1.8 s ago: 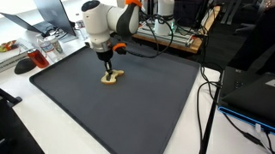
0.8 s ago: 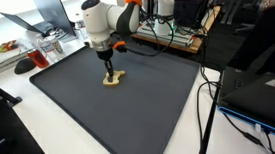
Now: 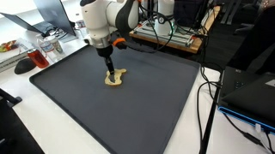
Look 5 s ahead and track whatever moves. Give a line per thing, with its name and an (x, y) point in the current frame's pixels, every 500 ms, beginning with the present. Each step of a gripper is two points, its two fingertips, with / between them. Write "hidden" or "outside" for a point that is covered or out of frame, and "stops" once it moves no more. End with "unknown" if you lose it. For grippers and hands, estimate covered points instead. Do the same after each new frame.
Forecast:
gripper: (109, 64)/(112, 74) (111, 65)/(114, 73) (111, 65)/(115, 72) (115, 64)/(120, 73) (117, 61)/(123, 73) (117, 58)/(123, 71) (121, 58)/(130, 73) (124, 58)/(133, 72) (123, 52)/(133, 65) (125, 53)/(138, 63) (129, 58)/(142, 64)

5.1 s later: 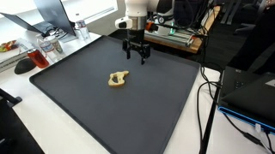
gripper: (129, 59)/(143, 64) (127, 59)/(139, 62) (120, 56)/(130, 58) (115, 56)/(123, 56) (110, 58)/(116, 57) (106, 62)/(111, 59) (102, 66)/(107, 63) (99, 70)/(104, 67) (96, 74)/(103, 74) (96, 79)/(106, 78) (99, 79)/(113, 76)

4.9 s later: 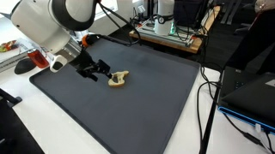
gripper: (97, 79)/(111, 77) (104, 81)/(119, 76) (108, 82)/(125, 81) (110, 81)/(127, 86) (113, 79)/(129, 90) (114, 76)/(128, 90) (114, 73)/(127, 87) (114, 67)/(128, 79) (110, 58)/(125, 65) (108, 59)/(122, 63) (113, 66)/(127, 68)

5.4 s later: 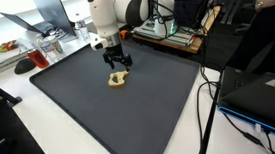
torn slice of bread: (117, 79) (117, 79) (117, 79) (117, 79) (118, 80) (119, 81) (119, 82) (119, 82) (119, 82) (121, 81) (124, 80)
gripper: (114, 68)/(127, 71) (115, 69)/(129, 72) (115, 73)/(129, 76) (114, 74)/(127, 78) (114, 77)/(124, 80) (117, 79)/(121, 81) (117, 80)/(120, 81) (118, 80)/(120, 81) (118, 80)/(120, 80) (118, 79)/(121, 80) (115, 75)/(125, 78)

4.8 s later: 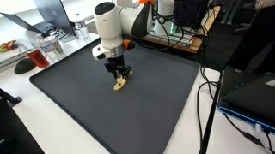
torn slice of bread: (122, 81) (124, 79) (122, 77) (126, 78) (132, 81) (135, 83) stops
gripper: (116, 77)/(124, 79) (112, 72)/(126, 76) (109, 69)/(122, 75) (113, 73)/(127, 75) (113, 74)/(127, 74) (118, 73)/(132, 73) (126, 71)/(143, 72) (132, 71)/(149, 73) (136, 68)/(154, 71) (141, 65)/(160, 70) (144, 73)/(163, 79)

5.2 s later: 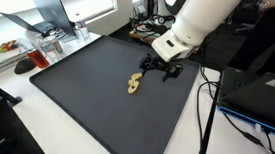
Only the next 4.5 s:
gripper: (143, 74)/(162, 80) (144, 71)/(162, 76) (142, 60)/(160, 64) (142, 55)/(160, 56) (139, 54)/(158, 51) (130, 48)/(147, 45) (123, 50)/(139, 45) (116, 61)/(130, 56) (109, 69)/(122, 65) (109, 77)/(124, 73)

